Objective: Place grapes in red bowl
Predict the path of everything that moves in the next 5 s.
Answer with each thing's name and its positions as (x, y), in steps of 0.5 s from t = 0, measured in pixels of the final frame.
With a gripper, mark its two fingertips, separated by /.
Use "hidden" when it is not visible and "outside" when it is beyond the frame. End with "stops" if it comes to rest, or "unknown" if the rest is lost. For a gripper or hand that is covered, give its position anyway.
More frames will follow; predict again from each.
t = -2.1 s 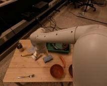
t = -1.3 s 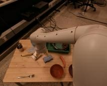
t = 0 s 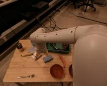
robot's right gripper: (37, 57)/(47, 55) (37, 57)/(47, 55) (37, 57)/(47, 55) (41, 52)/(51, 51) (50, 48)/(60, 48) (58, 48)/(68, 48) (58, 48)/(68, 48) (61, 44)/(71, 45) (66, 41)/(76, 41) (66, 41)/(74, 41) (66, 42)/(74, 42)

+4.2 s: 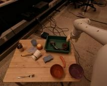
robot's right gripper: (66, 41)/(75, 41) (66, 42)/(74, 42) (66, 42)/(74, 41) (67, 41)/(75, 40) (66, 40)/(73, 40) (63, 41)/(71, 39) (62, 42)/(69, 41) (61, 43)/(68, 42) (62, 44)/(69, 43) (61, 45)/(68, 43) (61, 46)/(68, 45)

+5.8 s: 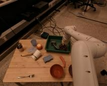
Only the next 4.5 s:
bunch of dark grapes: (63, 47) (61, 44) (59, 43) (56, 45) (53, 51) (52, 55) (53, 58) (54, 62) (56, 66) (56, 68)
robot's right gripper: (63, 44)/(64, 44) (62, 40)/(63, 40) (60, 39)/(61, 39) (57, 42)/(57, 42) (54, 46)/(54, 46) (53, 50)/(54, 50) (53, 54)/(54, 54) (56, 57)/(56, 57) (55, 62)/(58, 62) (53, 64)/(61, 62)

